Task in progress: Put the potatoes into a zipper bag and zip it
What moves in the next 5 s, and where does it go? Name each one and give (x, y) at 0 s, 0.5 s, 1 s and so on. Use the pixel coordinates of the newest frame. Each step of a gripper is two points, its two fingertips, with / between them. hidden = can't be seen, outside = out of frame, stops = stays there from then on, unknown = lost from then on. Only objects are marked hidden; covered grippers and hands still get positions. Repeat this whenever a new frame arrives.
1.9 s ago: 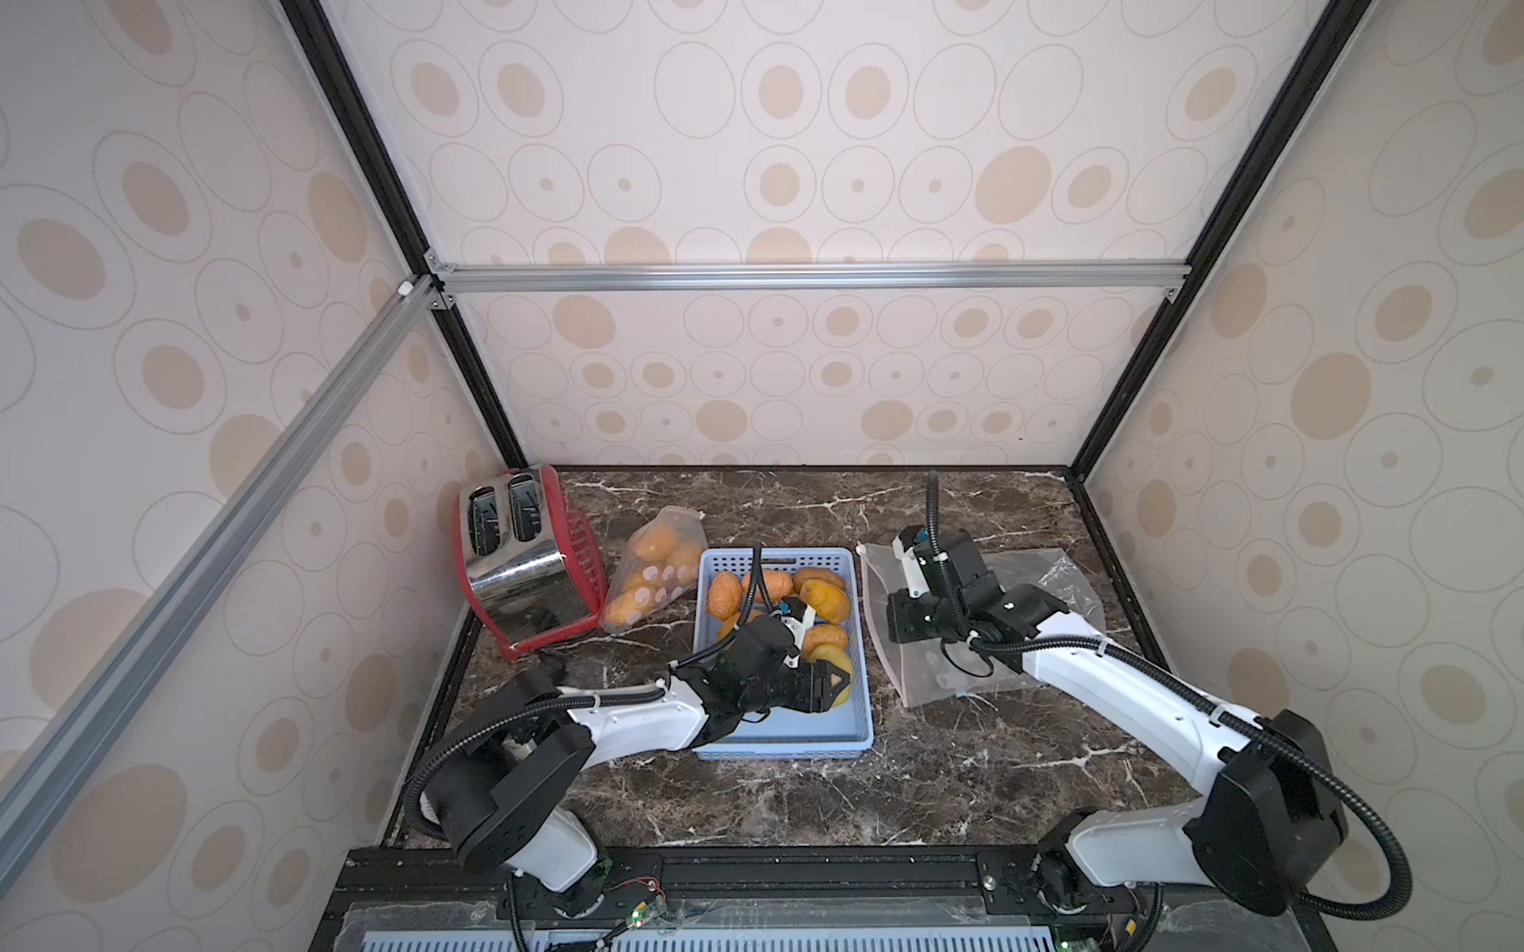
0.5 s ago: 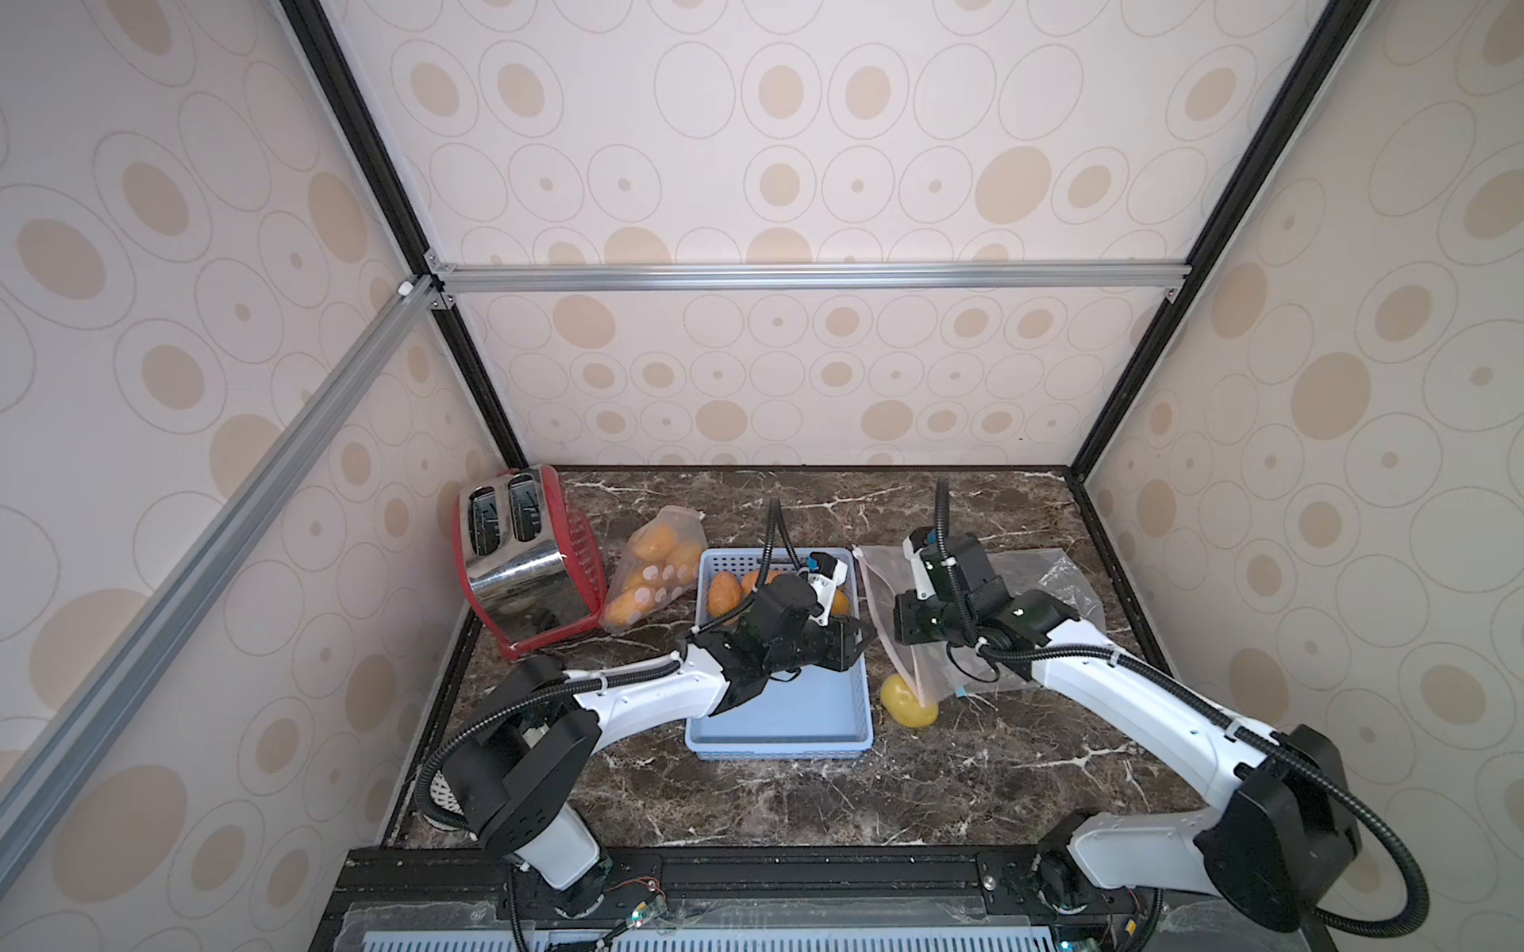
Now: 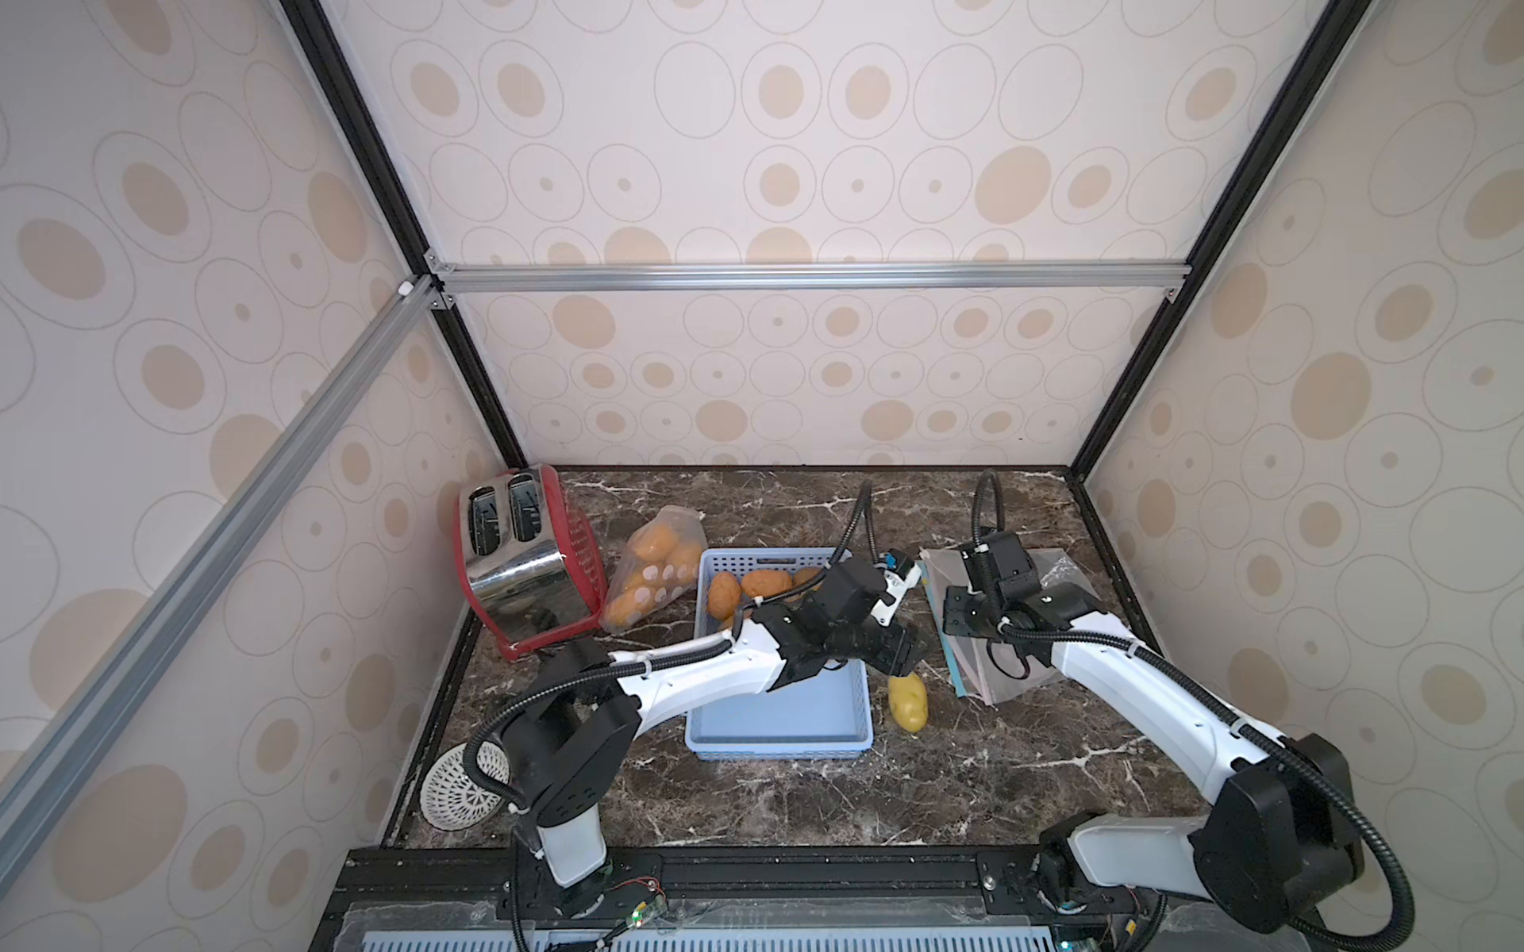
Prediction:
yellow potato: (907, 700) (919, 704) (944, 710) (948, 711) (941, 709) (951, 706) (954, 703) (961, 696) (956, 674) (955, 645) (954, 634)
clear bag with pink zipper: (993, 624) (1017, 635) (1026, 631) (1047, 633) (1054, 633) (1050, 633) (1050, 633) (1050, 633) (1050, 633) (1054, 634) (1064, 637)
clear bag with blue zipper: (1024, 619) (1038, 621) (1045, 622) (1056, 624) (1063, 626) stops
robot's left gripper: (902, 630)/(934, 648) (911, 639)/(952, 668) (894, 662)/(935, 693) (927, 672)/(970, 717) (923, 683)/(959, 731) (924, 692)/(955, 736) (932, 697)/(956, 729) (935, 693)/(957, 723) (929, 683)/(949, 705) (919, 667)/(955, 702) (940, 574)/(979, 614)
robot's right gripper: (962, 611)/(964, 611) (974, 625)/(976, 625) (987, 614)/(989, 615) (1004, 618)/(1007, 619) (1007, 618)/(1009, 619) (1004, 617)/(1006, 618) (1002, 618)/(1004, 618) (1001, 618)/(1003, 619) (1000, 618)/(1002, 619) (998, 618)/(1000, 619) (1017, 619)/(1019, 620)

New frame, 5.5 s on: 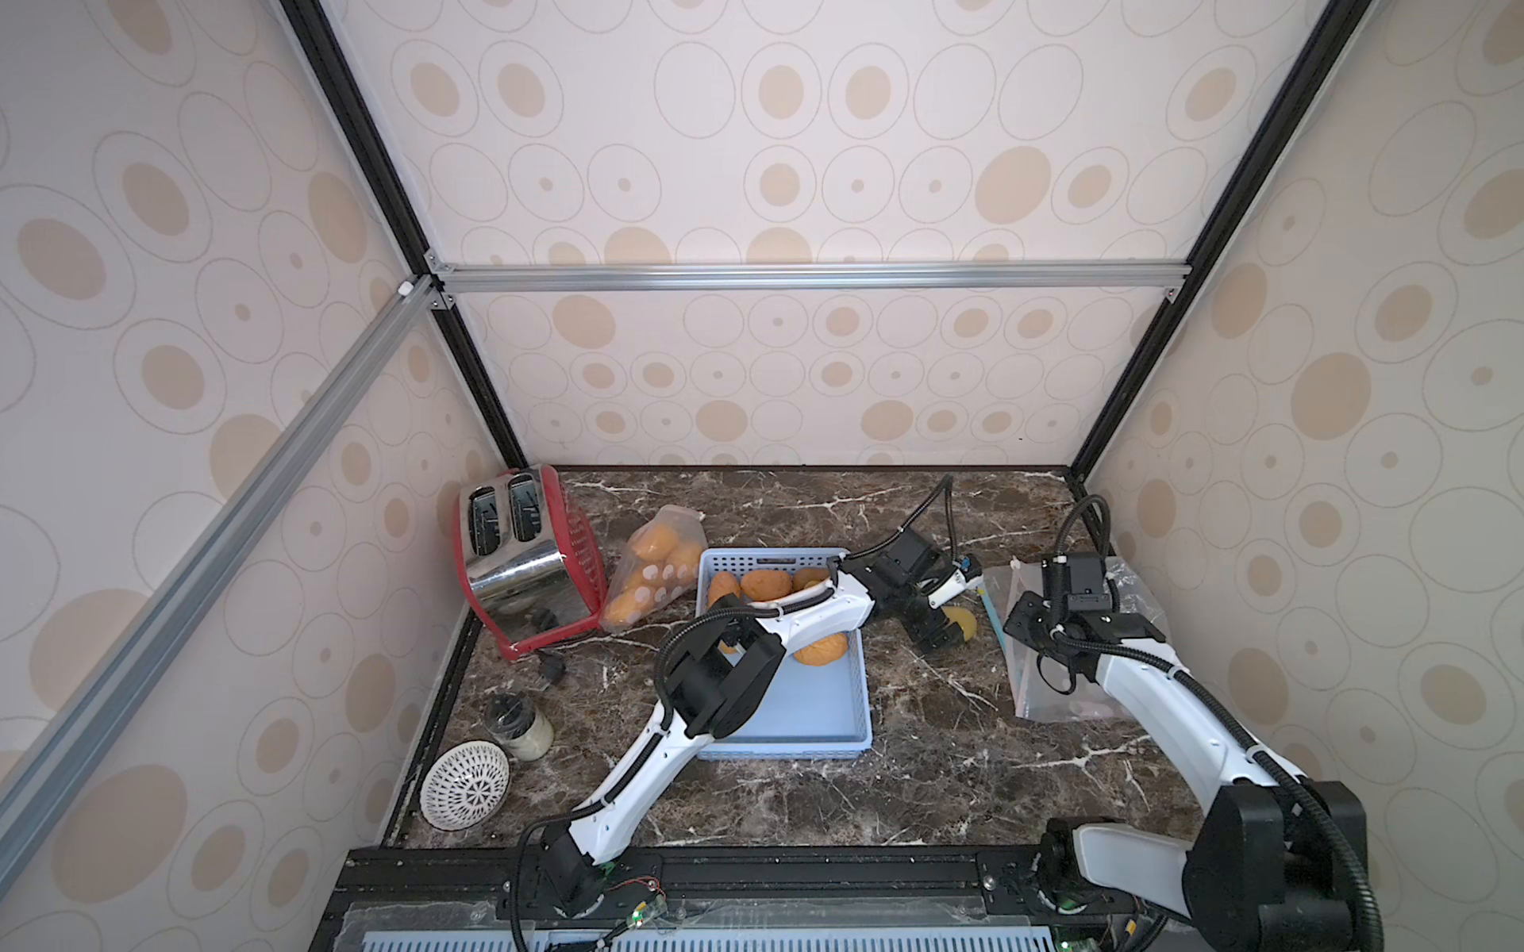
yellow potato: (952, 624) (955, 624) (952, 624) (937, 624) (921, 625) (905, 626) (902, 627) (894, 628) (866, 627) (838, 626) (811, 650)
clear bag with pink zipper: (1074, 640) (1072, 640) (1069, 640) (1035, 635) (1001, 629) (967, 624) (965, 618) (959, 612) (932, 601) (905, 590) (906, 608)
robot's left gripper: (935, 597)/(962, 639) (942, 606)/(965, 645) (943, 611)/(962, 639) (932, 586)/(960, 612) (888, 624)/(920, 643) (890, 623)/(922, 641) (888, 617)/(921, 635) (889, 624)/(923, 640) (870, 628)/(905, 644) (840, 607)/(877, 621) (820, 623)/(862, 635)
robot's right gripper: (1030, 625)/(1032, 626) (1027, 626)/(1029, 627) (1024, 626)/(1026, 627) (995, 613)/(997, 613) (935, 599)/(936, 600) (921, 604)/(922, 605) (912, 609)/(913, 610) (907, 609)/(908, 610) (889, 608)/(890, 610) (853, 585)/(854, 586) (844, 619)/(845, 620)

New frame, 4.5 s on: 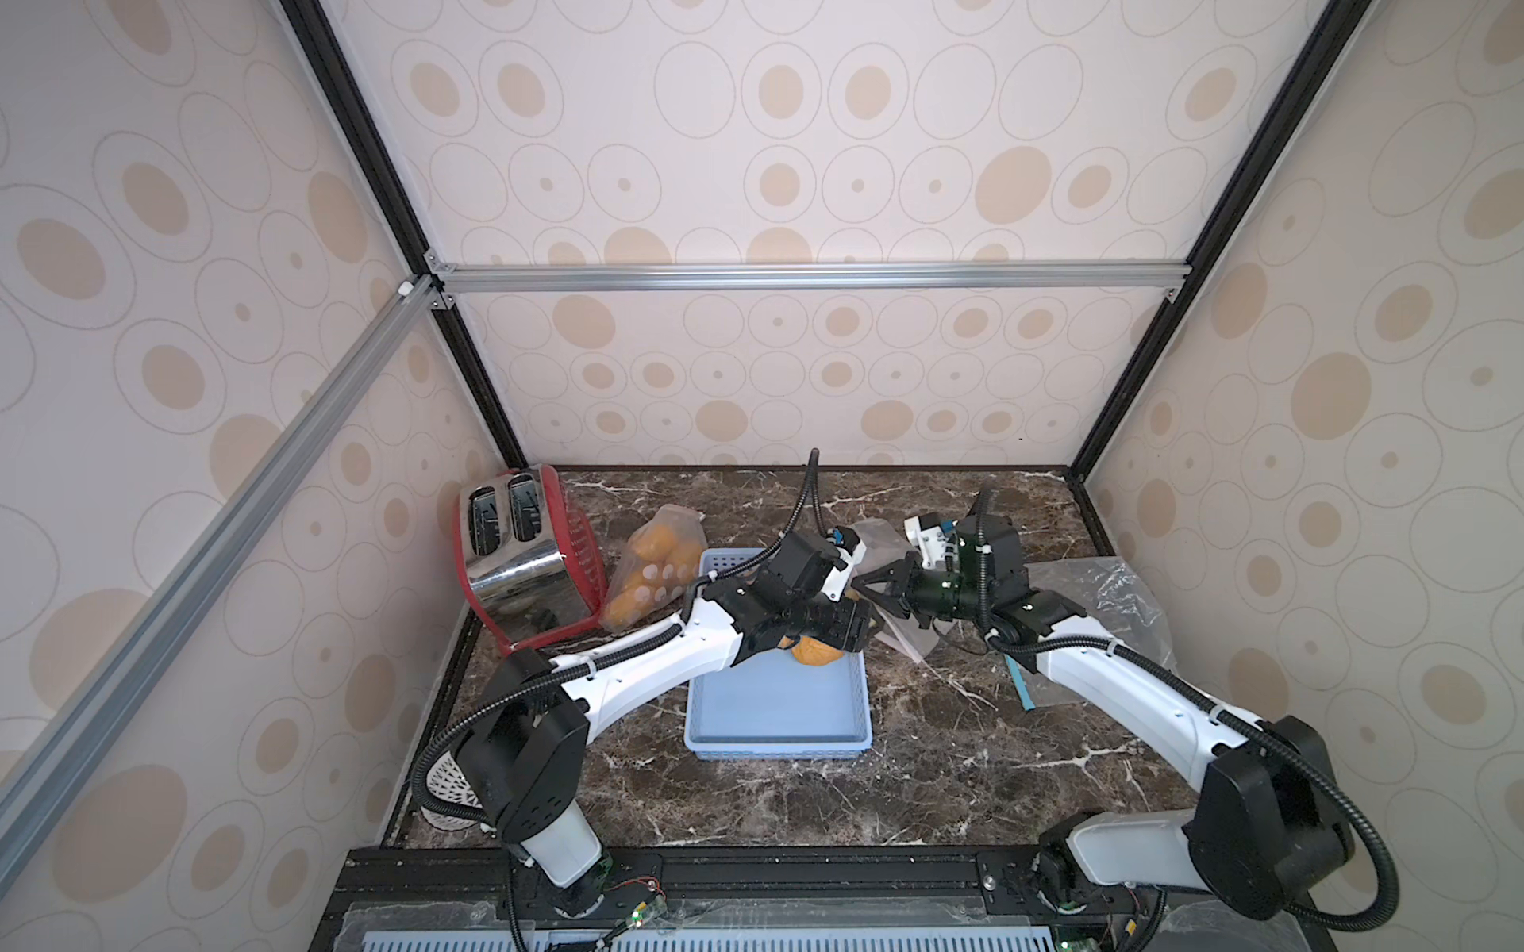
yellow potato: (838, 626) (811, 650) (785, 674) (773, 683) (773, 683) (772, 683) (795, 659) (825, 630) (840, 625) stops
clear bag with pink zipper: (905, 590) (906, 608) (907, 626) (908, 634) (910, 634) (912, 635) (902, 630) (891, 623) (895, 620) (894, 611) (890, 601)
robot's left gripper: (840, 607)/(877, 620) (820, 623)/(862, 635) (792, 609)/(837, 622) (755, 662)/(802, 674) (760, 671)/(796, 680) (759, 677)/(796, 686) (771, 649)/(807, 659) (812, 628)/(844, 644) (828, 623)/(859, 637) (840, 616)/(872, 628) (837, 616)/(872, 623)
robot's right gripper: (853, 585)/(854, 586) (844, 619)/(845, 620) (845, 620)/(846, 622) (852, 620)/(853, 621) (855, 623)/(856, 624) (855, 624)/(856, 625) (854, 622)/(856, 623) (850, 600)/(852, 601) stops

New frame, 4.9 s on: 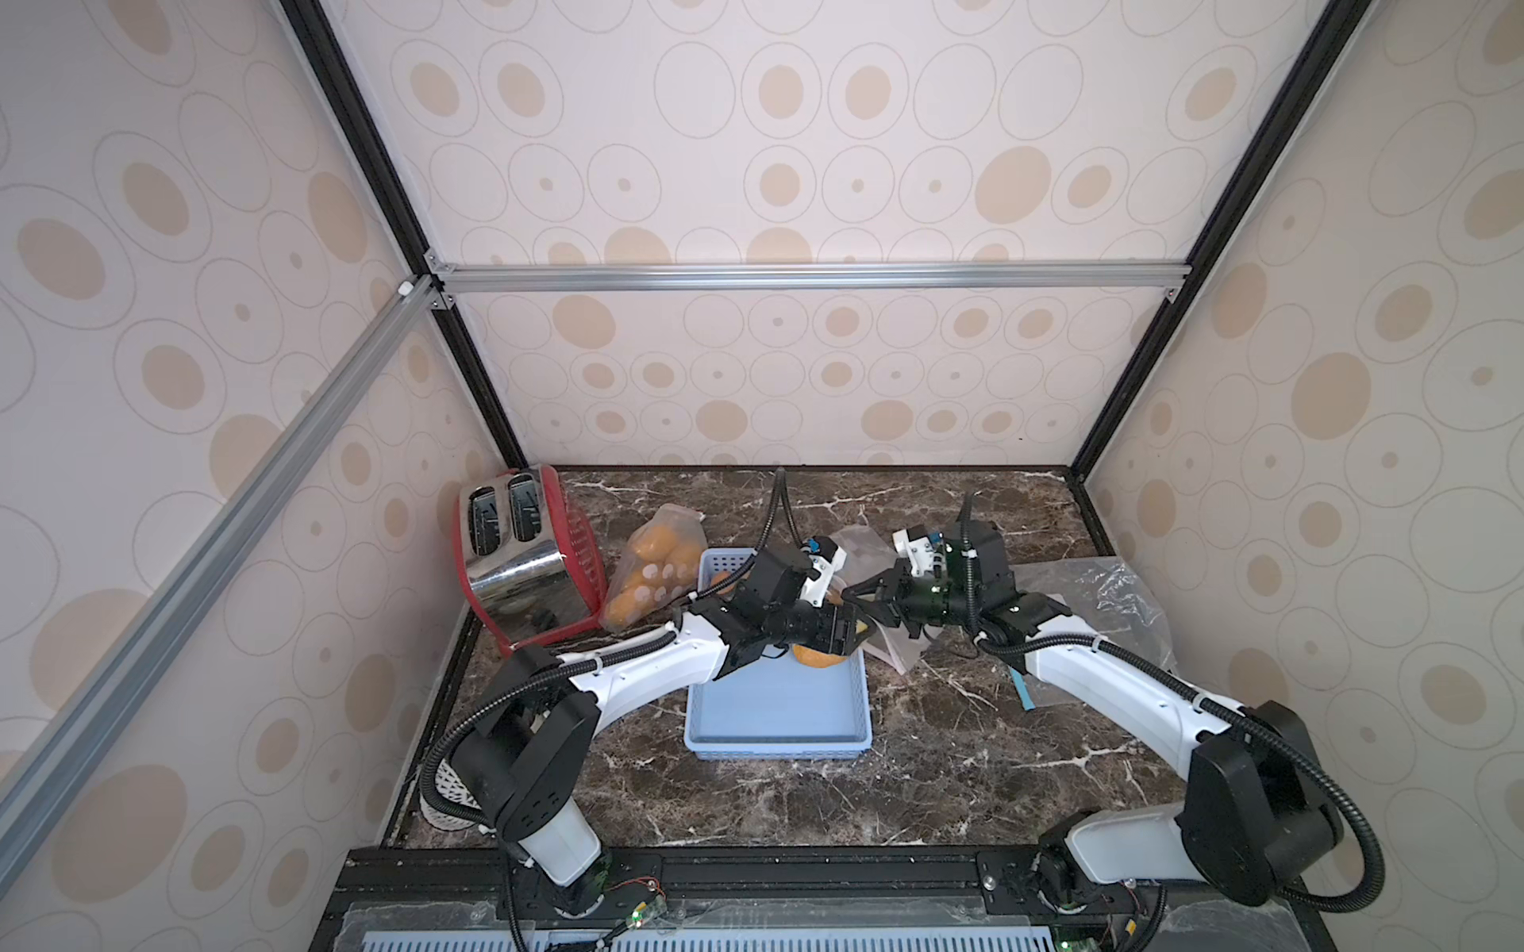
yellow potato: (845, 628) (845, 626) (798, 653) (760, 681) stops
robot's left gripper: (839, 618)/(873, 626) (832, 600)/(874, 609) (809, 591)/(852, 602) (762, 652)/(803, 657) (811, 625)/(842, 624) (856, 620)/(856, 620) (868, 608)/(868, 608) (866, 612)/(867, 612) (864, 611)/(865, 611) (831, 624)/(834, 624) (812, 616)/(844, 623)
robot's right gripper: (842, 595)/(843, 597) (845, 578)/(845, 580) (843, 584)/(844, 586) (849, 604)/(850, 605) (854, 602)/(855, 604) (860, 606)/(862, 607) (865, 619)/(894, 612) (874, 625)/(889, 619) (877, 617)/(879, 615) (893, 599)/(895, 599) (891, 602)/(893, 602)

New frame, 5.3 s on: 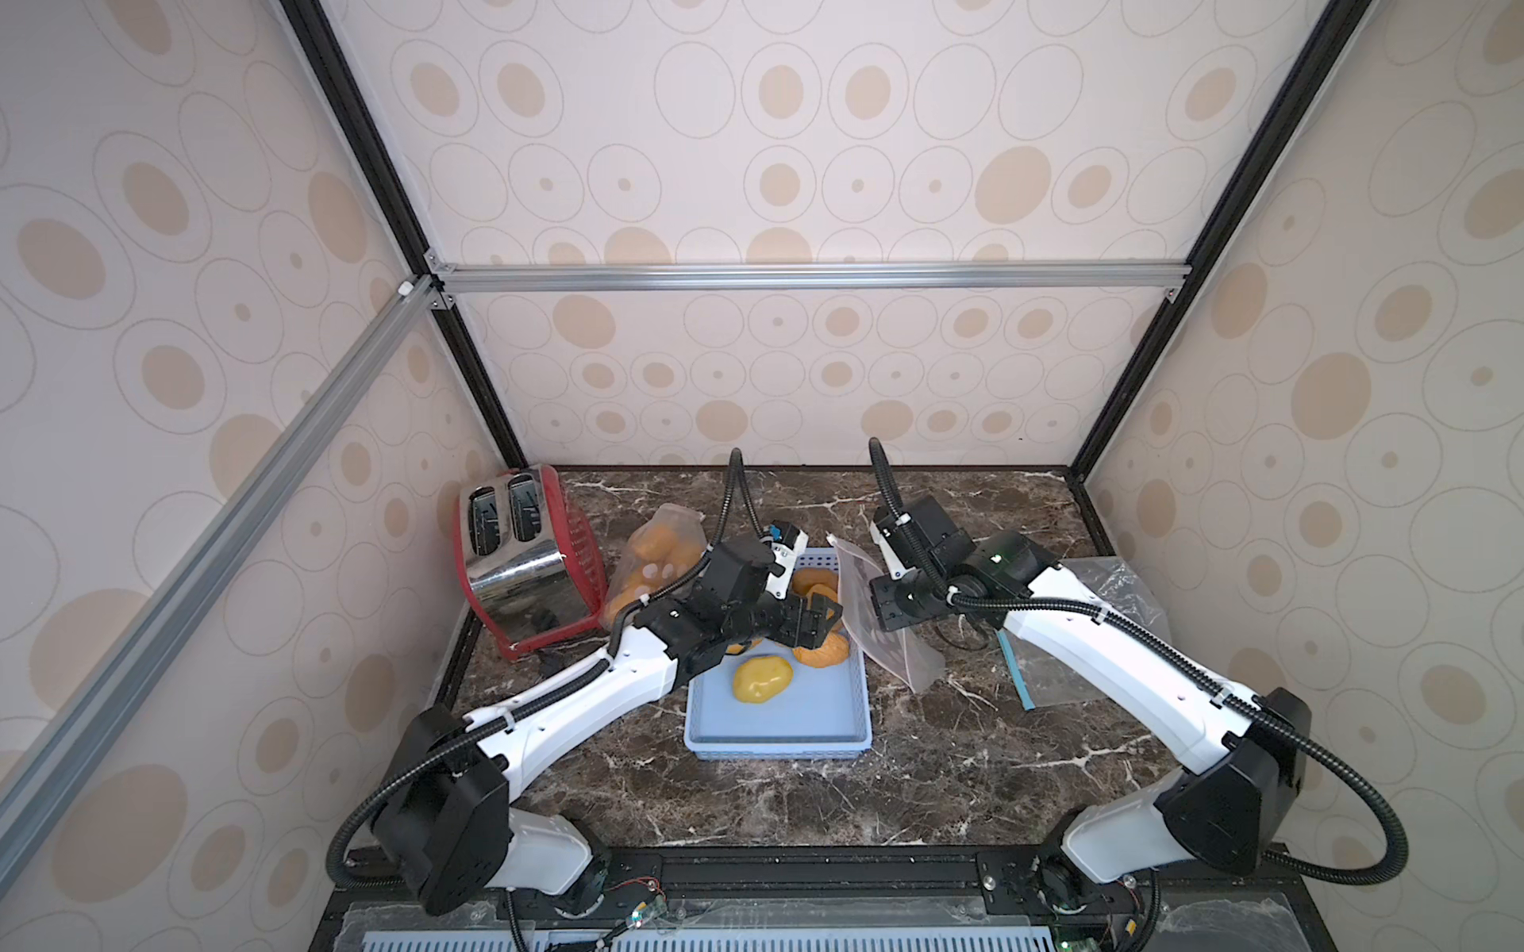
yellow potato: (762, 678) (762, 678) (769, 676) (774, 674) (779, 671) (783, 657) (809, 624) (834, 609) (839, 615) (842, 629) (848, 644)
robot's left gripper: (791, 596)/(839, 611) (741, 663)/(794, 677) (741, 678)/(794, 692) (755, 676)/(799, 687) (761, 676)/(805, 687) (765, 665)/(801, 674) (791, 633)/(825, 646) (833, 607)/(866, 618) (830, 618)/(865, 627) stops
robot's right gripper: (886, 602)/(888, 601) (884, 603)/(885, 603) (884, 610)/(887, 610) (882, 611)/(885, 611) (882, 612)/(884, 611) (881, 612)/(883, 612) (874, 616)/(876, 616) (870, 618)/(872, 617) (866, 618)/(868, 618) (862, 618)/(864, 618) (855, 609)/(857, 609)

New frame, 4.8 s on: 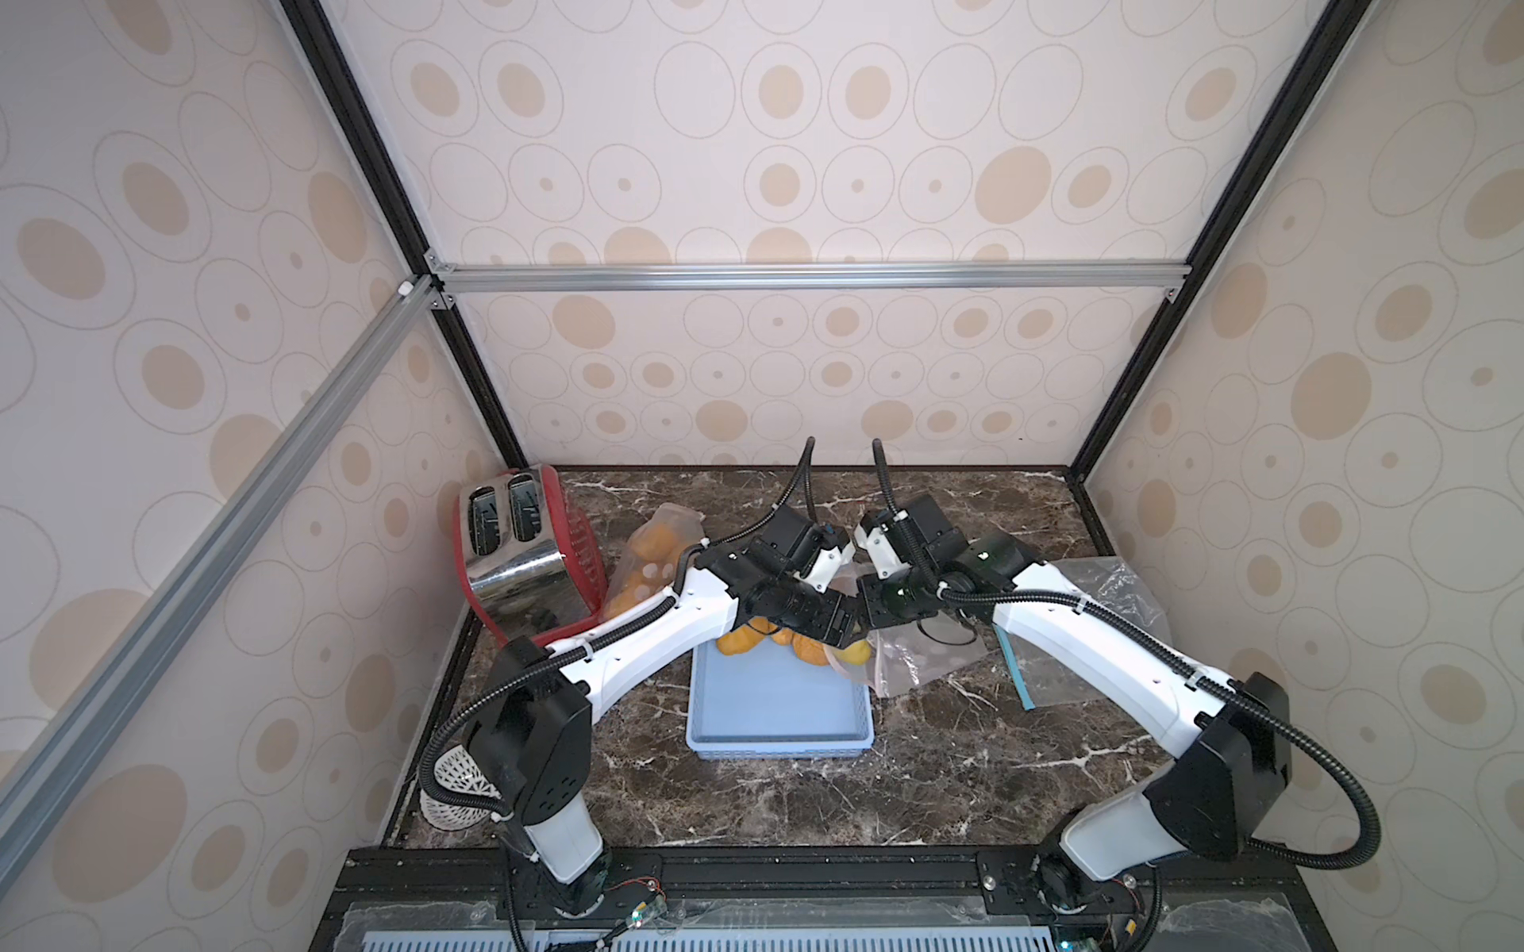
yellow potato: (848, 645) (848, 643) (845, 640) (845, 638) (849, 637) (858, 635) (877, 637) (880, 643) stops
clear bag with pink zipper: (910, 628) (907, 631) (903, 633) (905, 633) (904, 633) (899, 629) (884, 609) (872, 597) (865, 601) stops
robot's left gripper: (825, 619)/(866, 633) (818, 606)/(861, 620) (786, 655)/(807, 658) (812, 652)/(832, 651) (817, 650)/(834, 648) (830, 647)/(831, 647) (864, 582)/(865, 582) (799, 578)/(841, 587) (751, 571)/(798, 599) (746, 586)/(795, 612) (725, 572)/(775, 605)
robot's right gripper: (857, 611)/(859, 611) (855, 609)/(856, 608) (853, 610)/(855, 610) (851, 611)/(853, 611) (851, 611)/(853, 612) (851, 611)/(853, 612) (878, 599)/(880, 599) (890, 594)/(892, 594) (886, 602)/(888, 602) stops

